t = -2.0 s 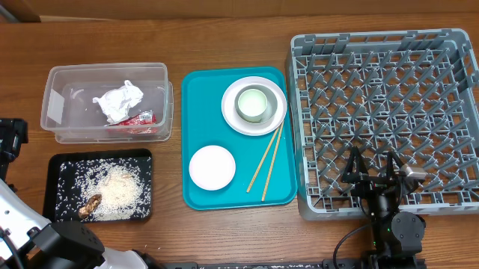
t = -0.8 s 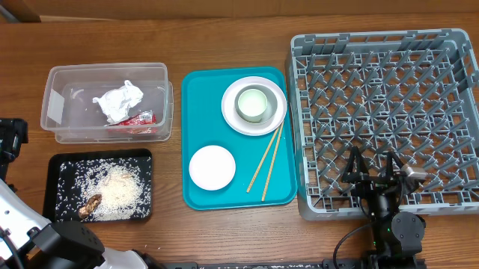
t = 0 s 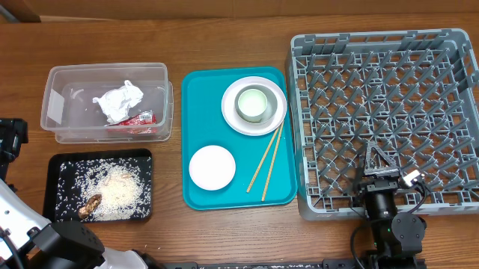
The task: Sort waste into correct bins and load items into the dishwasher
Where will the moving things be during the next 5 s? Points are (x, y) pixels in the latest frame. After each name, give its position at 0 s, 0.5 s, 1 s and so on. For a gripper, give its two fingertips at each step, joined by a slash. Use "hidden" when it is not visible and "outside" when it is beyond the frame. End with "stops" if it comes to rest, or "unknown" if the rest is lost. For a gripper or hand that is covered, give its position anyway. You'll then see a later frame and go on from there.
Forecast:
robot's right gripper: (369, 143)/(360, 156) (368, 143)/(354, 148) (377, 147)/(372, 141) (388, 117)/(405, 108) (337, 67)/(372, 67) (245, 122)/(285, 105) (188, 185)/(222, 158) (181, 173)/(217, 151) (183, 167)/(212, 155) (186, 169)/(213, 161) (181, 178)/(208, 169)

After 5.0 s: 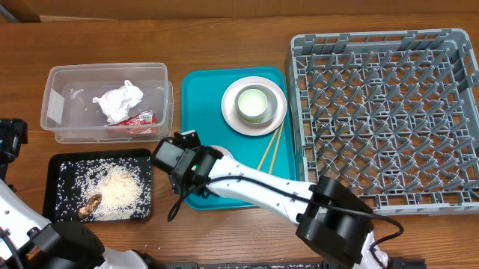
pale pink bowl: (212, 167) (212, 167) (212, 167) (218, 166) (222, 164) hidden hidden (366, 35) (365, 46) (363, 63) (361, 80)
robot's right gripper: (181, 178)/(208, 169) (188, 179)/(211, 171) (191, 177)/(210, 171) (198, 176)/(206, 174) (201, 171)/(201, 171) (215, 116)/(215, 116) (321, 28)/(321, 28) (370, 16)/(370, 16) (351, 55)/(351, 55) (355, 63)/(355, 64) (370, 66)/(373, 73)

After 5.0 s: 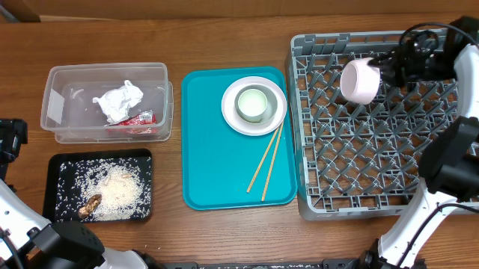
pale pink bowl: (361, 80) (361, 80) (361, 80) (364, 82) (372, 83) (375, 88) (376, 90) hidden (376, 90) stops
robot's right gripper: (370, 66)/(373, 73) (414, 54)/(424, 64) (355, 57)/(358, 59) (354, 78)/(358, 80) (378, 76)/(382, 78) (383, 61)/(405, 75) (356, 49)/(387, 73) (275, 68)/(309, 79) (214, 99)/(250, 96) (210, 102)/(251, 96) (216, 89)/(249, 86)

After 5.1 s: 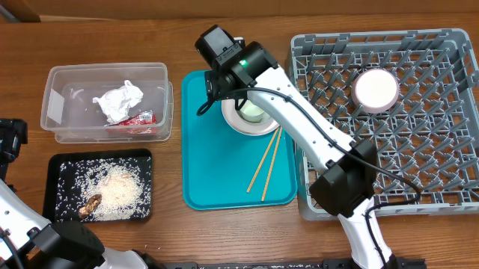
robot's right gripper: (219, 89)/(250, 86) (223, 94)/(252, 92) (222, 96)/(257, 95) (224, 100)/(260, 98) (226, 97)/(260, 96) (223, 97)/(250, 96) (224, 101)/(253, 100) (219, 103)/(255, 102) (225, 102)/(256, 101) (233, 102)/(251, 102) (236, 106)/(252, 105)

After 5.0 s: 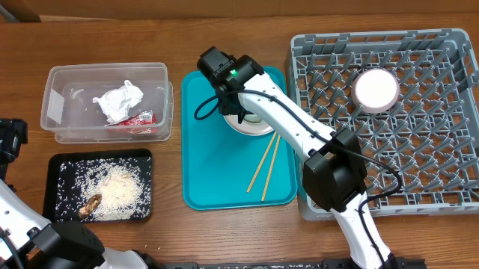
white cup: (252, 105) (252, 105) (252, 105) (252, 105) hidden hidden (407, 53) (397, 99) (385, 122) (373, 128) (372, 132)
robot's right gripper: (236, 106)/(252, 105) (237, 106)/(251, 105) (237, 106)/(251, 106) (242, 107)/(247, 107) (246, 95)/(247, 95) (329, 39)/(329, 40) (418, 48)/(419, 48) (405, 101)/(405, 101) (394, 115)/(394, 115) (385, 123)/(385, 123) (384, 127)/(384, 127)

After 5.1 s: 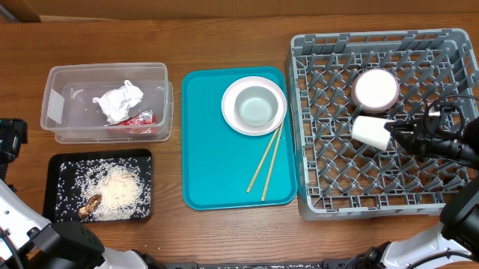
white cup: (372, 132) (369, 130) (376, 132) (381, 135) (385, 142) stops
robot's right gripper: (384, 127)/(384, 127) (383, 125)/(383, 125) (392, 128)/(392, 130) (401, 132)/(403, 137) (426, 129)/(429, 135) (375, 125)/(375, 125) (381, 131)/(381, 131) (400, 135)/(400, 135) (396, 131)/(397, 131) (380, 124)/(381, 124) (391, 132)/(391, 132)

